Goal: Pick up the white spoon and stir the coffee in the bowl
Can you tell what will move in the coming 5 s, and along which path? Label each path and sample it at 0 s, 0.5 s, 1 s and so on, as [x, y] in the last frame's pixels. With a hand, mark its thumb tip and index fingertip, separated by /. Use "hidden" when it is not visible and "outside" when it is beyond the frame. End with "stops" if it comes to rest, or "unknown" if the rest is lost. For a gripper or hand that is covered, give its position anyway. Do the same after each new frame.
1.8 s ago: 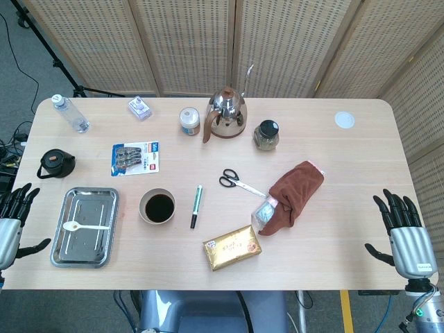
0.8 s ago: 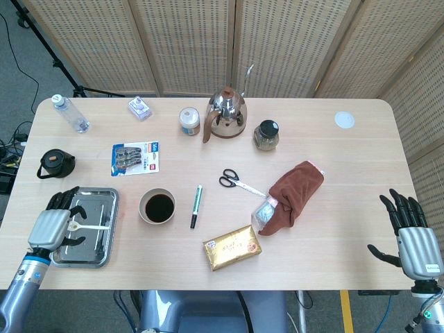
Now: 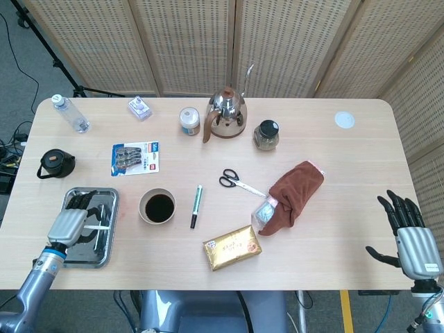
white spoon: [85, 226] [85, 226] [85, 226] [85, 226] [85, 226] [86, 225] [87, 220] [100, 212] [128, 201] [153, 200] [159, 202]
left hand: [96, 231]/[100, 219] [98, 232]/[101, 220] [99, 233]/[102, 221] [100, 232]/[103, 223] [101, 231]/[103, 225] [101, 230]/[102, 225] [102, 227]/[104, 222] [113, 218]/[115, 213] [136, 205]/[137, 200] [154, 199]/[154, 194] [160, 198]/[160, 194]

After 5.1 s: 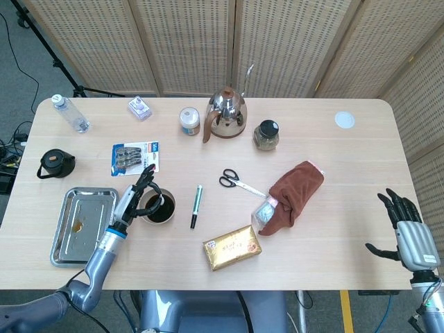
white spoon: [160, 203] [163, 203] [167, 206] [167, 210] [159, 209] [163, 203] [167, 207] [160, 208] [163, 204] [167, 210] [162, 210]
left hand: [161, 198]/[161, 194] [165, 199]/[165, 195] [170, 204]/[170, 200] [171, 211]/[172, 207] [160, 209]/[161, 204] [166, 199]/[166, 195] [170, 207]/[170, 203] [162, 207]/[162, 203] [166, 201]/[166, 197] [171, 210]/[172, 206] [163, 211]/[164, 207]

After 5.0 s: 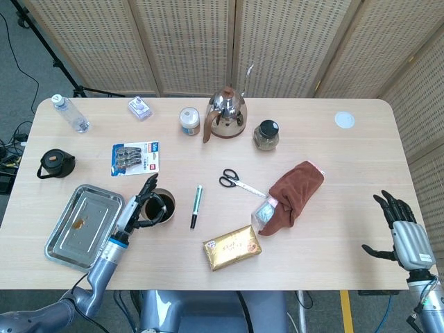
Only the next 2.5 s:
left hand: [163, 211]/[164, 207] [170, 205]/[170, 200] [165, 206]/[166, 202] [163, 203]/[164, 199] [170, 210]/[170, 190] [160, 218]/[153, 174]

